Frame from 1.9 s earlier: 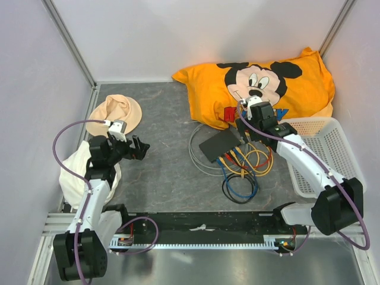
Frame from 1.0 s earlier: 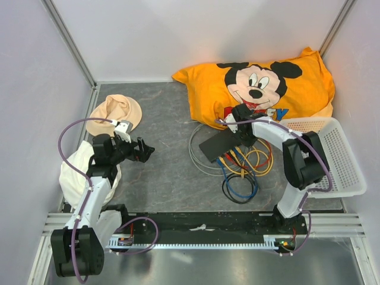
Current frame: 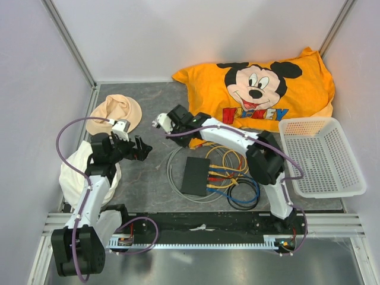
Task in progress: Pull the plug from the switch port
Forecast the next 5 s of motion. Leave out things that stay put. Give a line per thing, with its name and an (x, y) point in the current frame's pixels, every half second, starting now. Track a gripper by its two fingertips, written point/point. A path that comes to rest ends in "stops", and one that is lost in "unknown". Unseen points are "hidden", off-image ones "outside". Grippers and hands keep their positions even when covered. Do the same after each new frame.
black network switch: (196, 176) (196, 176) (196, 176) (194, 168) (192, 163) stops
blue ethernet cable: (235, 187) (235, 187) (235, 187) (231, 182) (229, 179) stops
red ethernet cable: (229, 164) (229, 161) (229, 161) (228, 158) (226, 155) stops
coiled black cable: (242, 192) (242, 192) (242, 192) (237, 190) (233, 188) stops
coiled grey cable: (199, 173) (199, 173) (199, 173) (197, 167) (196, 162) stops
robot's left gripper: (136, 143)/(151, 147) (186, 168)/(189, 184) (214, 180)/(208, 200) (209, 167)/(205, 186) (203, 139)/(206, 160) (190, 146)/(191, 146) (195, 162)/(195, 162) (199, 159)/(199, 159) stops
robot's right gripper: (180, 144)/(180, 143) (224, 141)/(234, 132) (239, 141)/(251, 135) (238, 141)/(250, 135) (227, 126)/(239, 119) (213, 145)/(219, 144) (211, 154)/(215, 154) (211, 156)/(214, 157) (210, 156)/(213, 157) stops

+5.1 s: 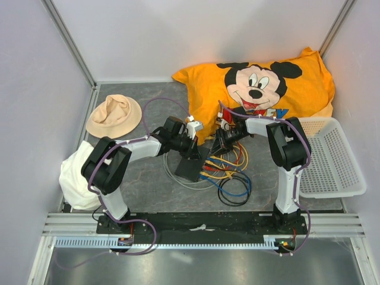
yellow ethernet cable: (227, 150) (227, 150) (227, 150) (227, 150) (229, 149) (233, 141) (237, 120) (258, 141) (265, 151) stops
robot's left gripper: (201, 159)/(201, 159) (202, 158)/(202, 158) (202, 158)/(202, 158) (203, 157)/(203, 157) (204, 155)/(204, 155) (204, 154)/(204, 154) (203, 154)/(203, 154) (203, 154)/(203, 154) (203, 154)/(203, 154) (191, 151)/(191, 151) (179, 162)/(179, 162)
robot's right gripper: (210, 156)/(211, 156) (211, 156)/(211, 156) (211, 155)/(212, 156) (211, 154)/(211, 154) (220, 158)/(221, 158) (220, 118)/(220, 118) (236, 78)/(236, 78) (256, 131)/(257, 130) (251, 137)/(262, 136) (223, 134)/(231, 131) (220, 140)/(220, 140)

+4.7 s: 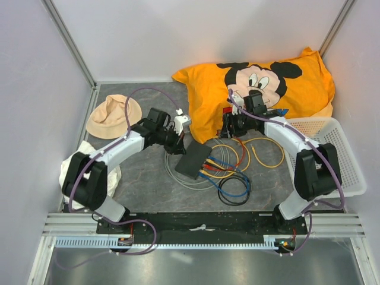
black network switch: (194, 160) (189, 162) (186, 163) stops
robot's left gripper: (186, 153)/(186, 153) (178, 164)/(178, 164) (174, 167)/(174, 167) (180, 170)/(180, 170) (182, 167)/(182, 167) stops
robot's right gripper: (220, 137)/(227, 135) (216, 149)/(216, 149) (197, 144)/(197, 144) (203, 154)/(207, 151) (203, 162)/(207, 161) (203, 157)/(207, 158) (203, 158)/(205, 159) stops

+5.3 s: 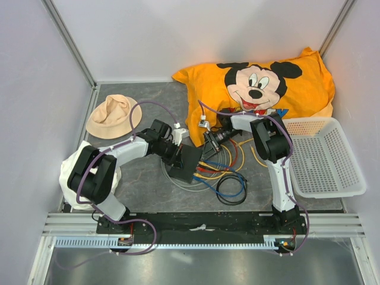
black network switch: (186, 163) (186, 163) (186, 163) (189, 162) (191, 163) (192, 163) (192, 163) (192, 163) (180, 161) (177, 163) (177, 163)
yellow ethernet cable: (217, 157) (217, 157) (217, 157) (220, 157) (223, 160) (224, 161) (224, 161) (224, 161) (213, 152) (208, 154) (208, 154)
blue ethernet cable: (223, 179) (223, 179) (223, 179) (226, 179) (227, 182) (228, 187) (230, 187) (230, 185) (227, 170) stops
red ethernet cable: (221, 156) (221, 156) (222, 156) (224, 156) (227, 158) (228, 159) (228, 159) (228, 159) (217, 153) (214, 154) (214, 154)
coiled black cable: (230, 188) (230, 188) (230, 188) (232, 188) (232, 190) (232, 192) (235, 194) (235, 194) (234, 182) (230, 181) (230, 181)
coiled grey cable: (194, 165) (194, 165) (194, 165) (194, 165) (194, 165) (197, 167) (201, 170) (201, 170) (194, 168) (189, 169) (189, 169)
robot's right gripper: (202, 160)/(203, 160) (203, 160)/(203, 160) (204, 160)/(204, 160) (208, 159)/(208, 159) (211, 162)/(211, 162) (219, 165)/(219, 165) (223, 164)/(228, 163) (215, 158)/(216, 158) (196, 155)/(197, 154) (203, 148)/(207, 148) (194, 154)/(197, 153)

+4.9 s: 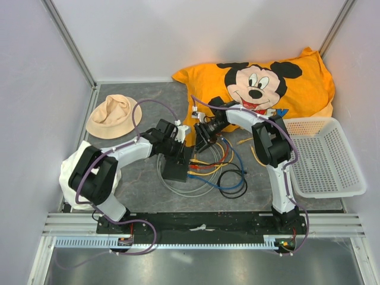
black network switch: (177, 163) (177, 163) (177, 163) (177, 163) (177, 163) (177, 163) (177, 163) (177, 163) (178, 163) (182, 166) (185, 167)
yellow ethernet cable: (208, 154) (208, 154) (208, 154) (208, 154) (208, 154) (208, 154) (208, 154) (209, 154) (211, 154) (216, 157) (221, 160)
red ethernet cable: (214, 154) (214, 154) (214, 154) (214, 154) (214, 154) (214, 154) (214, 154) (214, 154) (215, 154) (218, 157) (221, 159)
robot's left gripper: (185, 163)/(185, 163) (180, 160)/(180, 160) (176, 163)/(176, 163) (177, 163)/(177, 163) (177, 163)/(177, 163) (178, 163)/(178, 163) (178, 163)/(178, 163) (178, 163)/(178, 163) stops
robot's right gripper: (195, 152)/(199, 152) (193, 156)/(197, 156) (190, 157)/(193, 157) (190, 159)/(193, 159) (191, 161)/(193, 161) (191, 161)/(193, 161) (192, 161)/(193, 161) (193, 161)/(194, 161) (195, 161)/(195, 161) (198, 164)/(199, 164) (203, 168)/(204, 168)

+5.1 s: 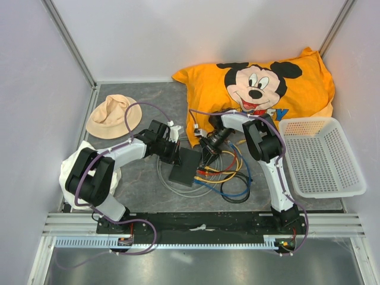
yellow ethernet cable: (222, 161) (241, 148) (253, 142) stops
red ethernet cable: (221, 159) (227, 156) (230, 155) stops
robot's right gripper: (204, 167)/(204, 168) (219, 148)/(219, 148) (236, 139)/(237, 139) (230, 138)/(236, 136) (207, 156)/(210, 155) (202, 165)/(206, 165) (201, 168)/(205, 168) (199, 169)/(203, 169) stops

